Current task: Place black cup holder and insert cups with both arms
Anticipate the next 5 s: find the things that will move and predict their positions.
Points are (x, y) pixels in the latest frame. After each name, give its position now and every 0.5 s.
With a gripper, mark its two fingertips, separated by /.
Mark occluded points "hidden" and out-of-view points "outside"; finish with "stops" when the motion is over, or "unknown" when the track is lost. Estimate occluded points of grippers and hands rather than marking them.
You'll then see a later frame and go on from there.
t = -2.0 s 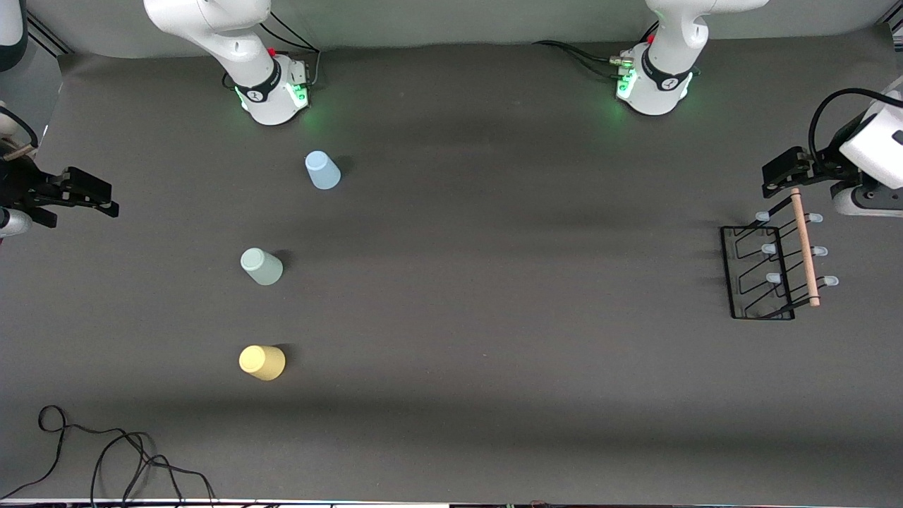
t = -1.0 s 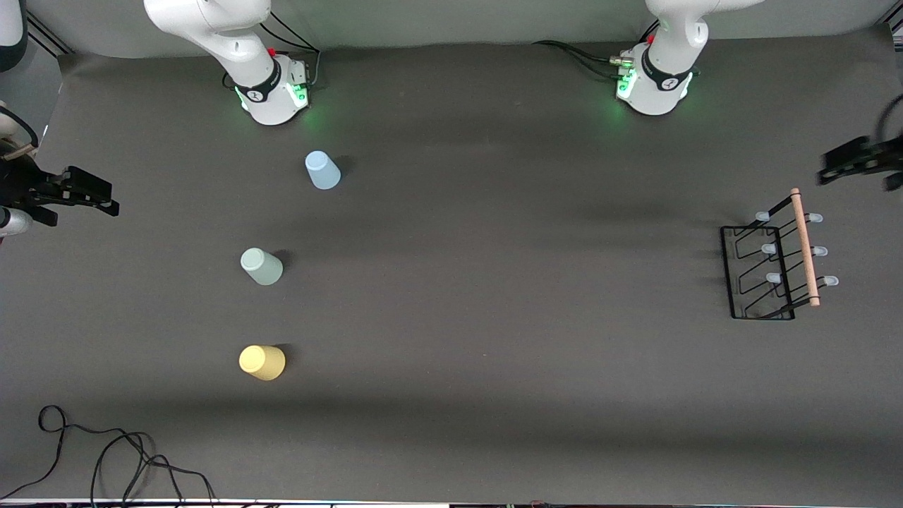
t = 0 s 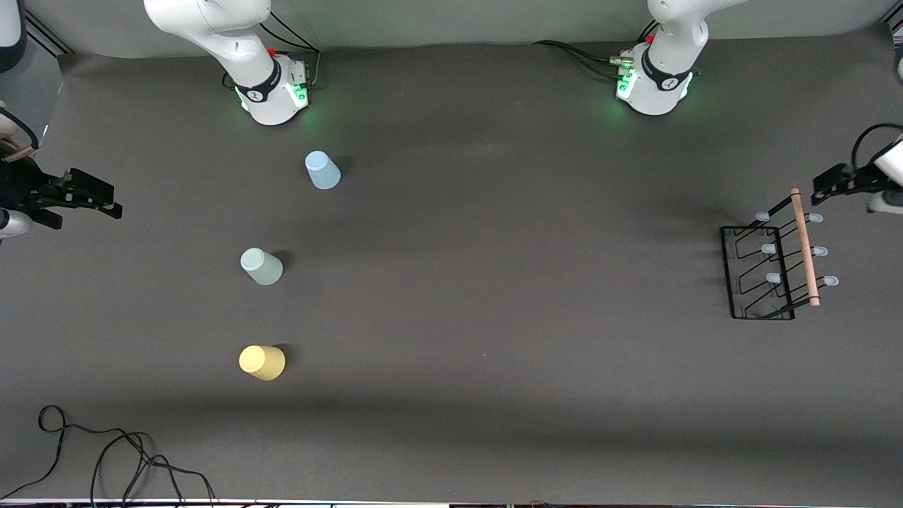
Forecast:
black wire cup holder with wooden handle: (773, 262) (773, 262) (773, 262) (778, 260) (834, 245) (761, 258) (581, 256) (461, 252) (430, 254) (428, 262) (427, 262)
robot's left gripper: (818, 201)/(870, 207) (789, 223)/(835, 231) (795, 235)/(815, 239) (805, 237)/(812, 238) (868, 216)/(878, 217) (781, 232)/(790, 232) (583, 226)/(591, 225) (445, 207)/(453, 207) (419, 221)/(426, 221) (414, 231)/(425, 231) (405, 229)/(448, 228)
robot's right gripper: (63, 223)/(119, 214) (77, 234)/(131, 224) (74, 228)/(127, 220) (72, 226)/(125, 219) (70, 224)/(123, 217) (70, 223)/(123, 216) (71, 223)/(125, 215) (71, 223)/(125, 215) (106, 236)/(155, 230) (185, 263)/(226, 256) (213, 264)/(251, 258)

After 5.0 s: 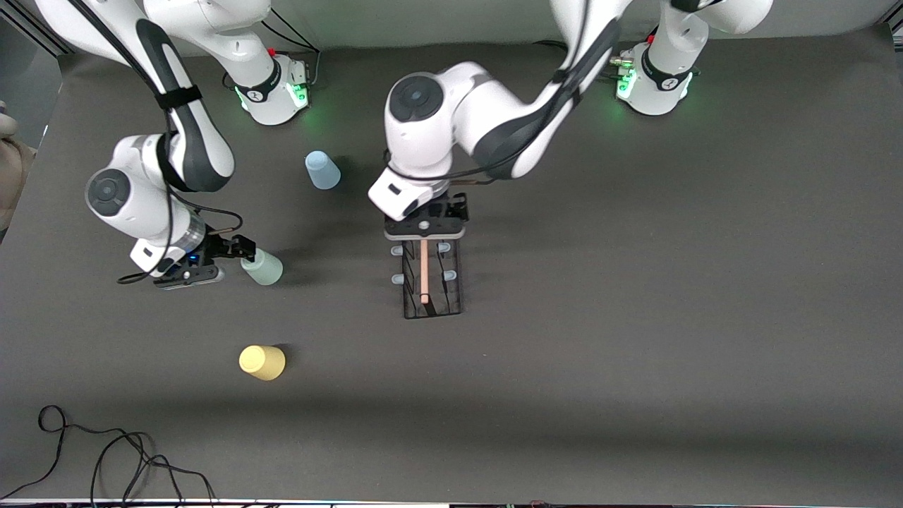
pale green cup: (261, 265) (262, 265) (275, 260) (310, 244) (345, 228) (378, 216) (391, 219) (389, 224) (391, 226) (395, 226) (399, 226)
robot's left gripper: (405, 229)/(448, 228) (512, 212)/(567, 210) (690, 192)/(748, 195) (765, 194)/(824, 195) (769, 194)/(831, 194) (774, 194)/(838, 195) (773, 194)/(836, 195) stops
robot's right gripper: (213, 264)/(250, 258) (242, 264)/(276, 259) (248, 264)/(272, 260) (233, 259)/(259, 255) (302, 233)/(330, 233) (356, 210)/(384, 211) (379, 208)/(407, 209) (368, 214)/(396, 214) (370, 218)/(400, 218) (327, 229)/(368, 230) (250, 280)/(292, 272)

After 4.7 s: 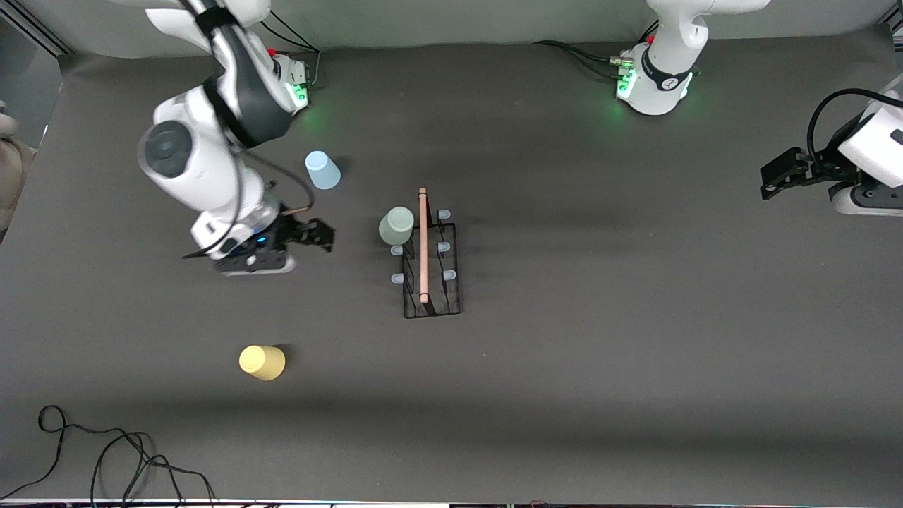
yellow cup: (262, 363) (262, 363) (262, 363) (262, 363) (269, 366) (309, 339) (363, 299) (387, 281) (397, 283) stops
robot's right gripper: (286, 251)/(328, 248) (229, 307)/(269, 301) (223, 346)/(259, 341) (229, 359)/(265, 355) (250, 368)/(276, 364) (272, 361)/(300, 360) (344, 299)/(372, 300) (369, 279)/(397, 282) (376, 284)/(405, 288) (348, 286)/(380, 291) (237, 266)/(282, 266)

